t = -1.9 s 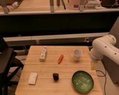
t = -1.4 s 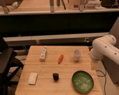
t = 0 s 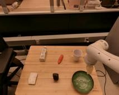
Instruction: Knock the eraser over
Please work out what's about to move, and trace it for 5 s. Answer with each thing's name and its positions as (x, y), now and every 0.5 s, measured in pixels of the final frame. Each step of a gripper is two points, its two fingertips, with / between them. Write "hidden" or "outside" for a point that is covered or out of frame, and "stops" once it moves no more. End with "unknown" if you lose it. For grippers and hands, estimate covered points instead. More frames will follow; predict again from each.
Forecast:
robot's right gripper: (89, 73)/(84, 60) (86, 75)/(81, 61) (85, 77)/(79, 63) (83, 80)/(78, 66) (80, 82)/(75, 67) (79, 83)/(74, 69) (78, 84)/(72, 70) (77, 86)/(71, 71) (74, 83)/(71, 76) (72, 81)/(71, 80) (68, 81)/(68, 80)

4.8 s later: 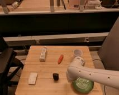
robot's right gripper: (69, 81)/(68, 80) (67, 81)/(67, 80) (65, 81)/(64, 80) (63, 80)/(63, 79) (62, 79)/(61, 78) (60, 79)/(60, 79) (59, 79)/(59, 78) (59, 80)/(59, 79) stops

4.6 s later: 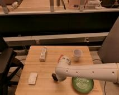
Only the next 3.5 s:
black eraser: (55, 77) (55, 77) (55, 77) (55, 77) (55, 77) (53, 77) (51, 76) (48, 74)
robot's right gripper: (60, 80)/(60, 79) (60, 80)/(59, 79) (59, 80)/(59, 79) (59, 80)/(59, 79) (59, 80)/(59, 79) (58, 80)/(58, 79) (58, 79)/(58, 78) (57, 79)/(57, 78)

